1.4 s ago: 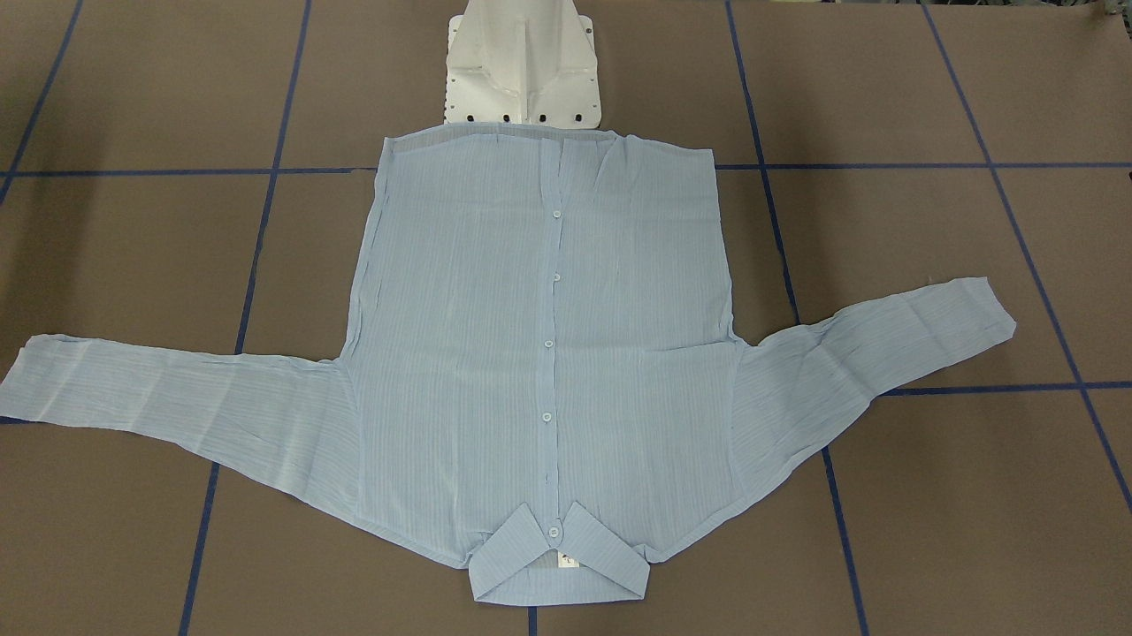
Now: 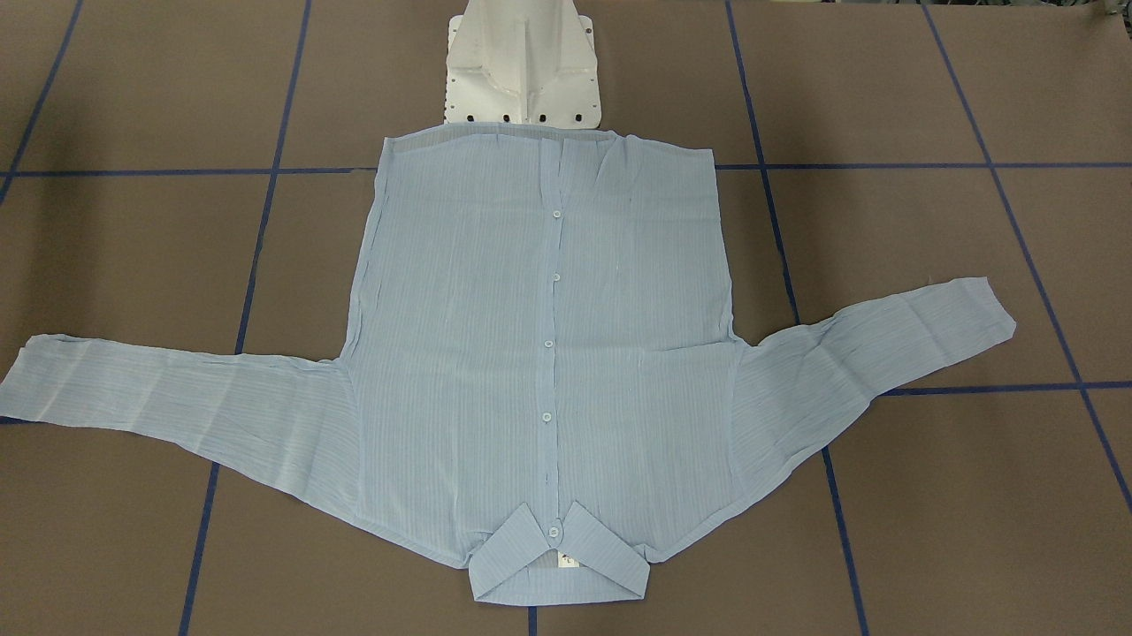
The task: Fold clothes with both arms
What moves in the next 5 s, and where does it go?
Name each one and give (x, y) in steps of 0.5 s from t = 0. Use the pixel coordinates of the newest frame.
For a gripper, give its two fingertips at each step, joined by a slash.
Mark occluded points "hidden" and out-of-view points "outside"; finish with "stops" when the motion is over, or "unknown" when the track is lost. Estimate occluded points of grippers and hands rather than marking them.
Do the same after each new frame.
robot's right gripper: outside outside outside outside (6, 387)/outside (24, 392)/outside (24, 396)/outside (7, 403)/outside (1, 406)/(1, 406) (14, 402)/(14, 402) (174, 385)/(173, 385)

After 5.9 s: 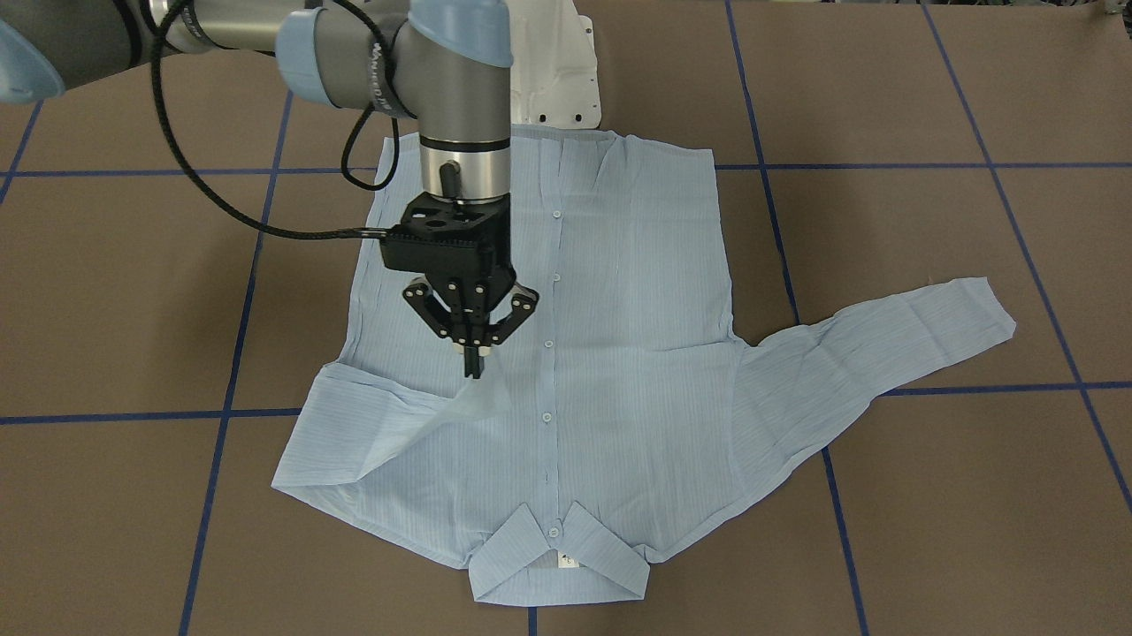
robot's left gripper: outside outside outside outside outside outside/(1054, 288) (1087, 299)/(1022, 279) (1067, 278)/(1011, 264) (1012, 286)/(966, 276) (997, 286)/(954, 277) (989, 286)/(950, 277)
robot's right gripper: (503, 382)/(502, 382) (603, 375)/(602, 375) (660, 368)/(650, 369) (718, 356)/(645, 355) (672, 380)/(589, 377) (451, 386)/(362, 397) (170, 367)/(73, 391) (37, 322)/outside (27, 311)/outside stops

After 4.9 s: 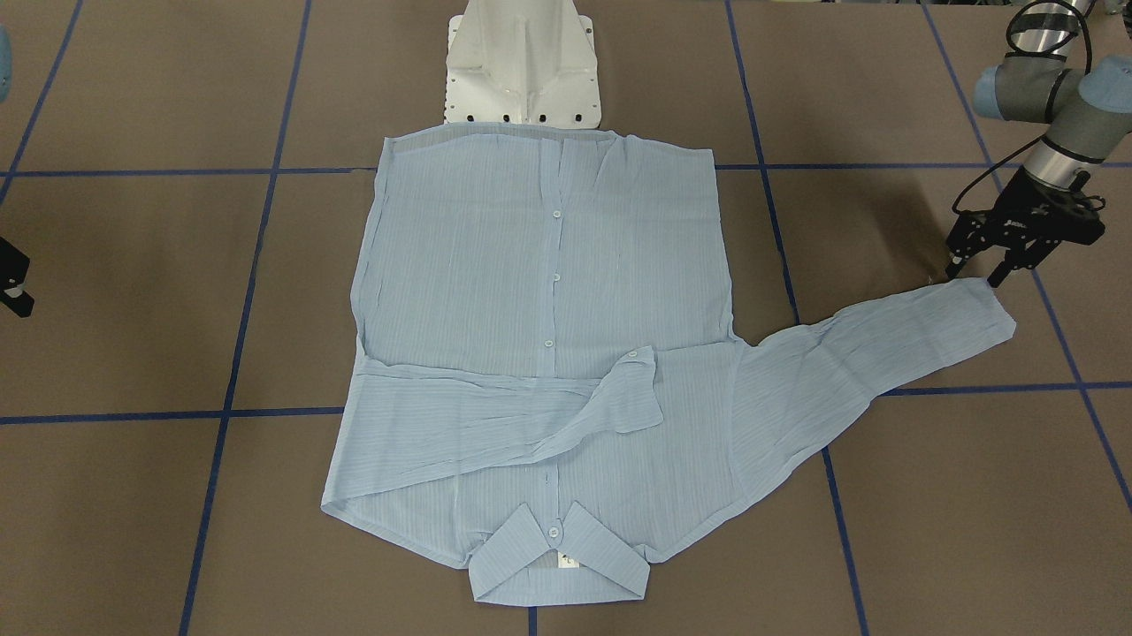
light blue button-up shirt: (575, 359) (575, 359) (575, 359) (574, 359) (568, 359) (557, 359) (551, 359) stops
robot's left gripper: (990, 285)/(950, 276) (980, 286)/(954, 280) (962, 283)/(962, 283) (939, 288)/(939, 288) (878, 318)/(877, 318) (745, 365)/(745, 365) (579, 368)/(579, 368) (497, 348)/(497, 348) (465, 324)/(465, 324) (480, 321)/(442, 302) (528, 340)/(468, 310)
robot's right gripper: (26, 311)/outside (27, 311)/outside (27, 309)/outside (27, 308)/outside (29, 308)/outside (29, 309)/outside (28, 310)/outside (28, 310)/outside (28, 311)/outside (29, 311)/outside (77, 316)/outside

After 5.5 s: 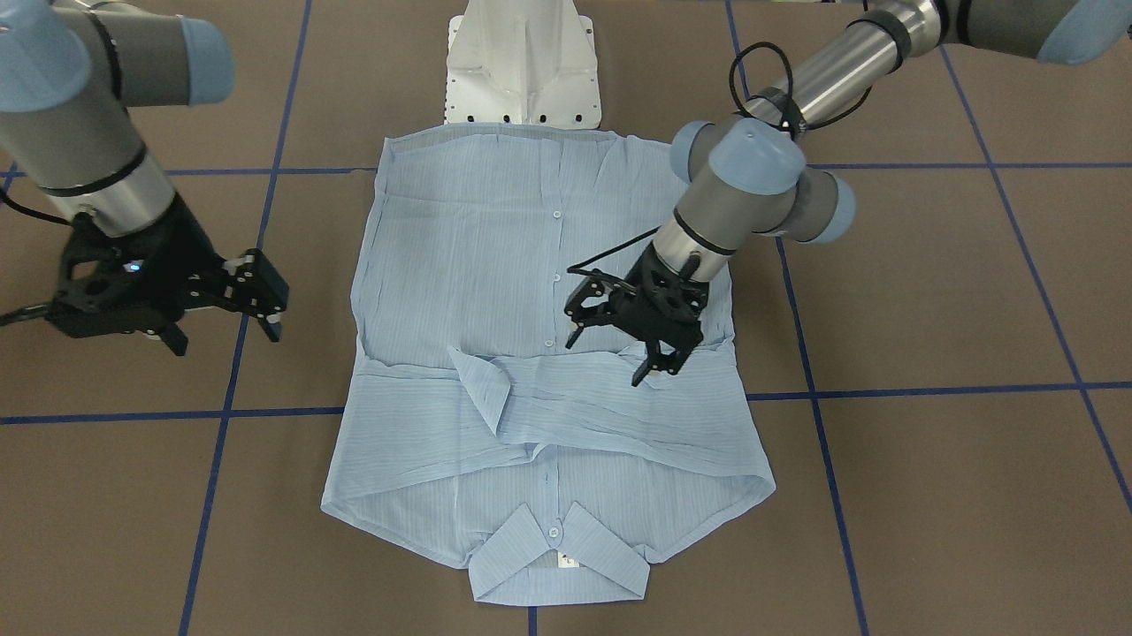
robot's left gripper: (633, 381)/(574, 346) (802, 406)/(741, 361) (887, 406)/(824, 358) (891, 405)/(828, 356) (890, 404)/(827, 356) (889, 403)/(826, 355) (886, 384)/(820, 341) (819, 290)/(762, 260) (767, 213)/(716, 189) (742, 179)/(694, 166) (733, 168)/(691, 162)
robot's right gripper: (274, 337)/(187, 349) (433, 381)/(351, 388) (525, 395)/(453, 400) (525, 401)/(460, 404) (502, 403)/(439, 406) (469, 408)/(406, 414) (400, 395)/(323, 406) (357, 276)/(277, 284) (388, 211)/(319, 216) (400, 173)/(338, 174) (403, 167)/(341, 169)

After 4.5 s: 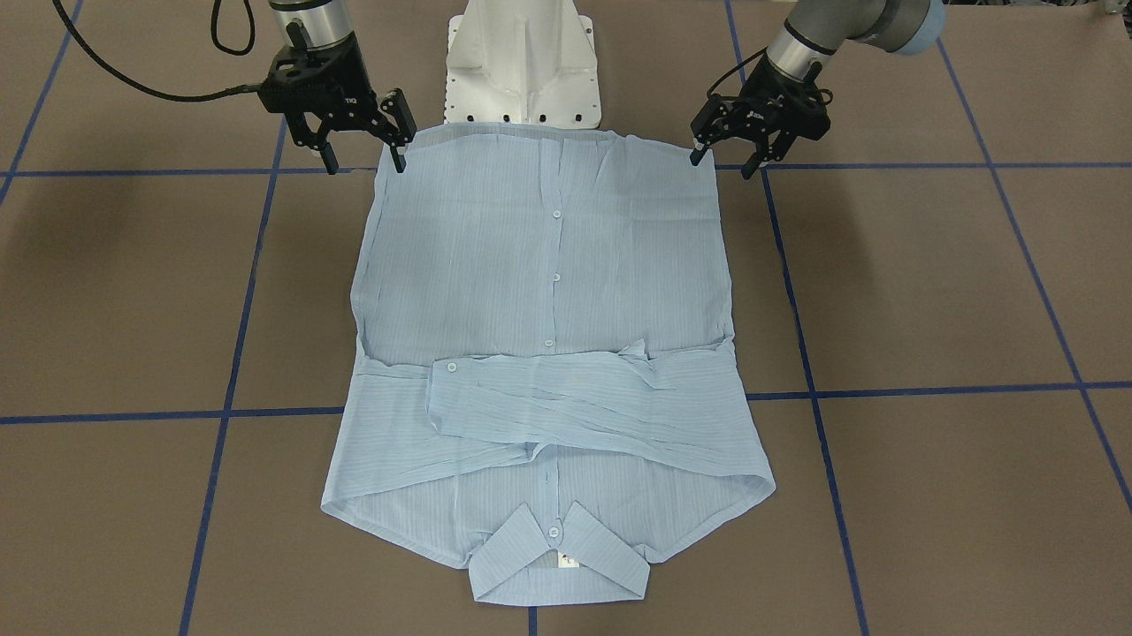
robot's left gripper: (741, 179)/(694, 166) (733, 168)/(692, 162) (719, 166)/(697, 163) (719, 163)/(698, 161) (710, 160)/(698, 159) (695, 154)/(695, 154) stops
robot's right gripper: (400, 172)/(338, 174) (403, 167)/(342, 169) (405, 165)/(344, 167) (408, 163)/(347, 165) (409, 162)/(347, 164) (409, 158)/(348, 160) (406, 145)/(353, 147) (392, 143)/(369, 143) (396, 151)/(373, 150) (396, 152)/(375, 151) (391, 150)/(391, 150)

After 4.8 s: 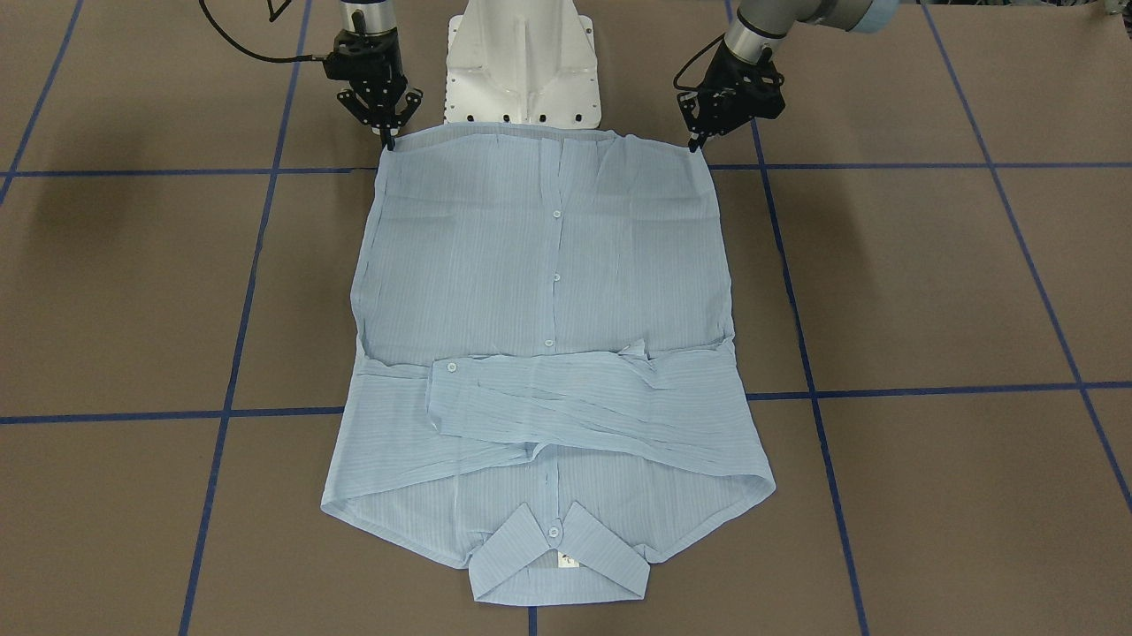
light blue button-up shirt: (547, 359) (541, 340) (536, 321) (534, 297) (533, 273) (535, 293) (537, 319) (540, 341) stops
robot's left gripper: (693, 152)/(692, 152) (682, 137)/(681, 137) (669, 57)/(668, 57) outside (667, 63)/(667, 63) (671, 149)/(671, 149) (697, 247)/(696, 247) (728, 335)/(727, 335) (741, 385)/(741, 385) (739, 394)/(739, 394) (742, 390)/(725, 388)
robot's right gripper: (395, 150)/(386, 150) (388, 143)/(387, 143) (347, 75)/(347, 75) (334, 30)/(333, 30) (362, 82)/(362, 82) (374, 126)/(374, 126) (392, 246)/(391, 246) (352, 347)/(351, 347) (341, 396)/(341, 396) (340, 402)/(340, 402) (346, 405)/(328, 403)

